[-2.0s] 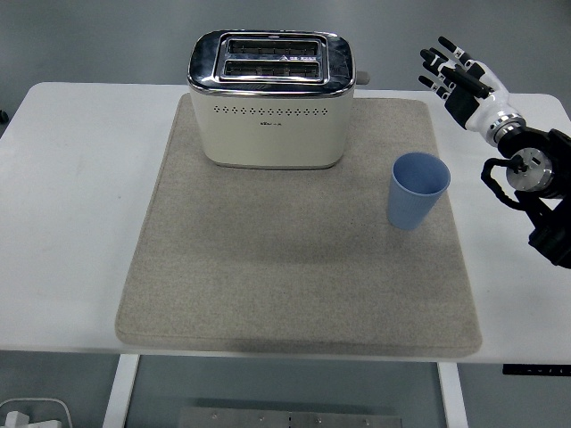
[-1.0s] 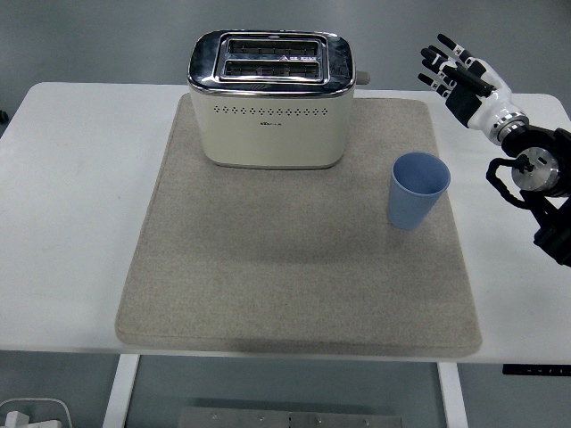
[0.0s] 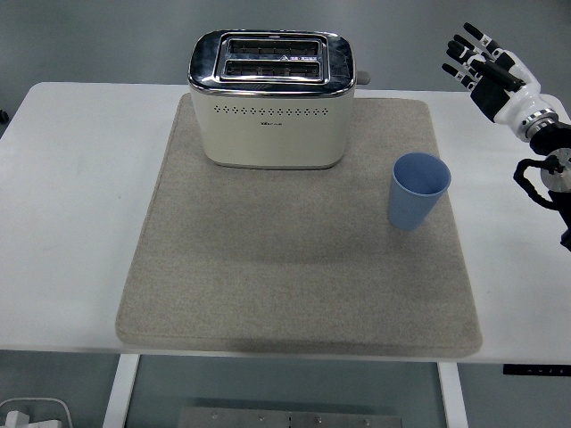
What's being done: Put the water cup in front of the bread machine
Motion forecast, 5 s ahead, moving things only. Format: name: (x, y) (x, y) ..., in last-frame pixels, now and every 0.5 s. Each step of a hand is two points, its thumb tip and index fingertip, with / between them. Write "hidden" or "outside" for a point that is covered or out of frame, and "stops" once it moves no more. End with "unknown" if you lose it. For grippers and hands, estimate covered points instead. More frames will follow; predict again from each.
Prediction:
blue plastic cup: (417, 189) (417, 189) (417, 189) (417, 189) (417, 189) (416, 190) (409, 194) (404, 195) (402, 195) (395, 197) (390, 198)
black and white robot hand: (472, 63)/(465, 25) (498, 103)/(473, 49) (488, 130)/(482, 80) (476, 161)/(475, 108) (459, 186)/(453, 130) (437, 200)/(430, 145) (416, 210)/(406, 154) (400, 210)/(391, 155) (392, 211)/(383, 155) (384, 210)/(374, 156) (379, 208)/(368, 160)

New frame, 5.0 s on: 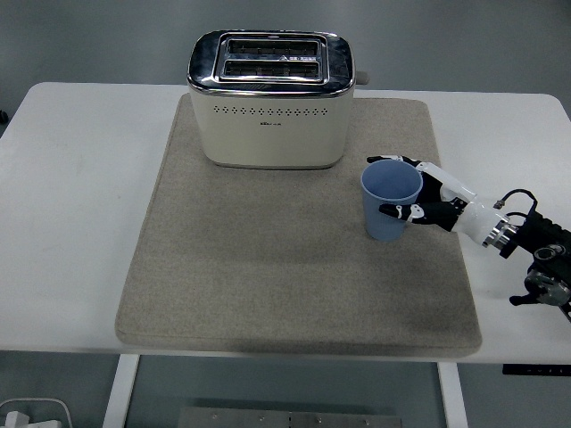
blue plastic cup: (390, 198) (364, 176) (293, 170) (268, 174) (283, 183) (286, 185) (285, 187) (283, 185) (281, 188) stops
black and white robot hand: (379, 208)/(368, 160) (354, 186)/(340, 135) (282, 185)/(266, 130) (252, 190)/(242, 136) (263, 195)/(260, 145) (266, 197)/(264, 148) (267, 198)/(264, 150) (266, 199)/(266, 139) stops

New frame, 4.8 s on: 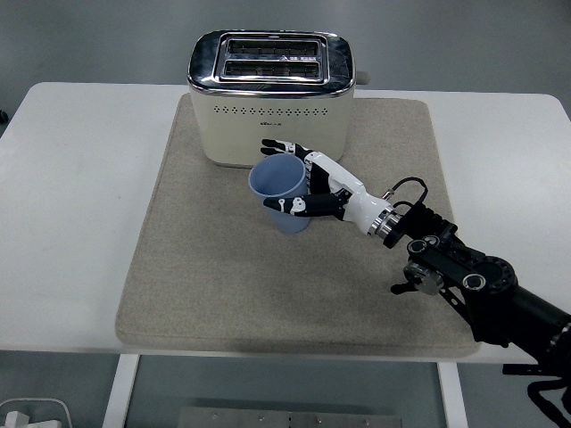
blue plastic cup: (282, 191) (286, 190) (291, 190) (296, 191) (298, 192) (301, 192) (306, 194) stops
black and white robot hand: (263, 202)/(261, 142) (269, 197)/(268, 136) (278, 195)/(275, 134) (288, 196)/(282, 136) (296, 195)/(289, 136) (310, 195)/(302, 136) (330, 193)/(321, 135) (363, 182)/(356, 126) (401, 129)/(407, 88) (424, 105)/(420, 67) (436, 87)/(430, 53)

